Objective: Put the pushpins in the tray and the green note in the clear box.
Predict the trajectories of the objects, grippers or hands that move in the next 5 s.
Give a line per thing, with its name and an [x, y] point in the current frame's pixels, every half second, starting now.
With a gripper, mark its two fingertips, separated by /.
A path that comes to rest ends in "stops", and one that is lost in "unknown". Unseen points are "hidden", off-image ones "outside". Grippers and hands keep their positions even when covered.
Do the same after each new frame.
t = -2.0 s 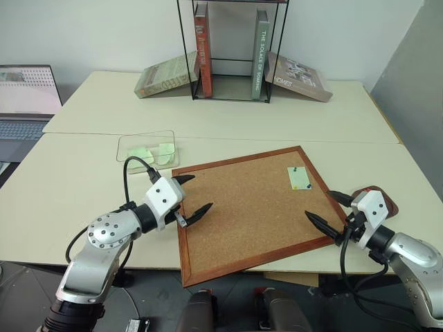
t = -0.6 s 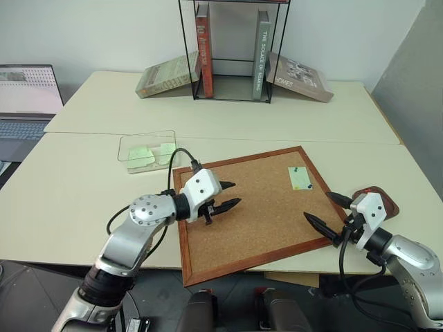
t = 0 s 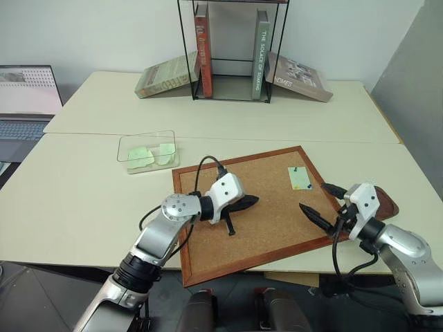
left gripper: [258, 198]/[260, 199] [255, 206]/[257, 207] stops
right gripper: [320, 184]/[299, 203] [311, 162]/[289, 177] [302, 164]/[288, 173] [295, 166]/[292, 169] [294, 164]/[292, 166] [306, 153]/[304, 155] [360, 180]/[358, 182] [381, 191]/[372, 194] [383, 188]/[363, 192] [379, 180]/[351, 186] [349, 181]/[327, 187]

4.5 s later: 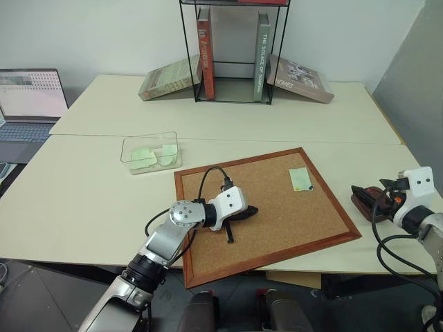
blue pushpin: [311, 187] [310, 187] [309, 187] hidden hidden hidden hidden hidden [373, 212] stops
right gripper: [379, 180]/[351, 186] [349, 181]/[327, 187] [318, 182]/[303, 189] [309, 185]/[307, 187] [311, 168]/[309, 170] [363, 182]/[361, 184] [374, 197]/[368, 199] [371, 190]/[349, 194] [320, 178]/[296, 191] [300, 180]/[287, 188] [293, 184]/[291, 186]

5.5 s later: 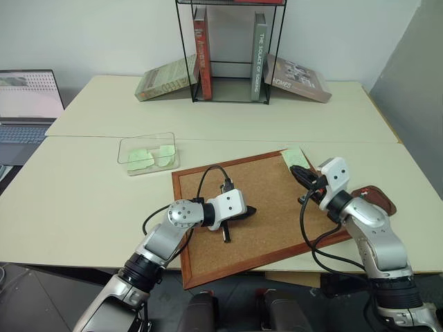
green paper note: [295, 160] [293, 159] [287, 162] [276, 165] [276, 167] [276, 170] [276, 173] [276, 173] [275, 172] [228, 153] [166, 129]
left gripper: [255, 209]/[257, 210] [247, 169]/[251, 178] [251, 148]/[261, 174] [271, 150]/[274, 177] [271, 158]/[274, 178] [271, 166]/[273, 177] [271, 174]/[273, 176] [272, 175]/[274, 176] [271, 175]/[273, 176] [226, 155]/[228, 157] [164, 129]/[166, 132]
right gripper: [291, 165]/[289, 167] [290, 160]/[288, 162] [287, 160]/[285, 163] [278, 162]/[276, 165] [283, 158]/[281, 161] [291, 152]/[289, 155] [298, 147]/[296, 149] [363, 188]/[361, 190] [372, 196]/[365, 199] [327, 175]/[310, 190] [256, 152]/[240, 181]

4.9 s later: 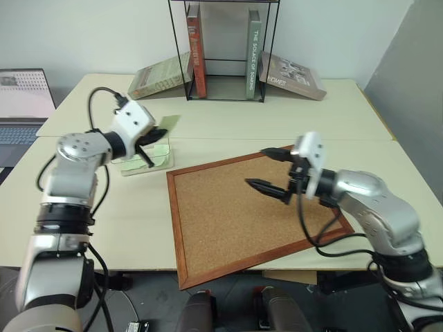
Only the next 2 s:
green paper note: [167, 127] [160, 141] [156, 150] [156, 151] hidden
left gripper: [166, 129]/[168, 131] [153, 130]/[159, 137] [144, 127]/[156, 143] [147, 118]/[167, 140] [180, 134]/[200, 156]
right gripper: [260, 151]/[244, 180] [238, 156]/[224, 185] [225, 157]/[212, 186] [235, 151]/[219, 178] [273, 148]/[253, 170]

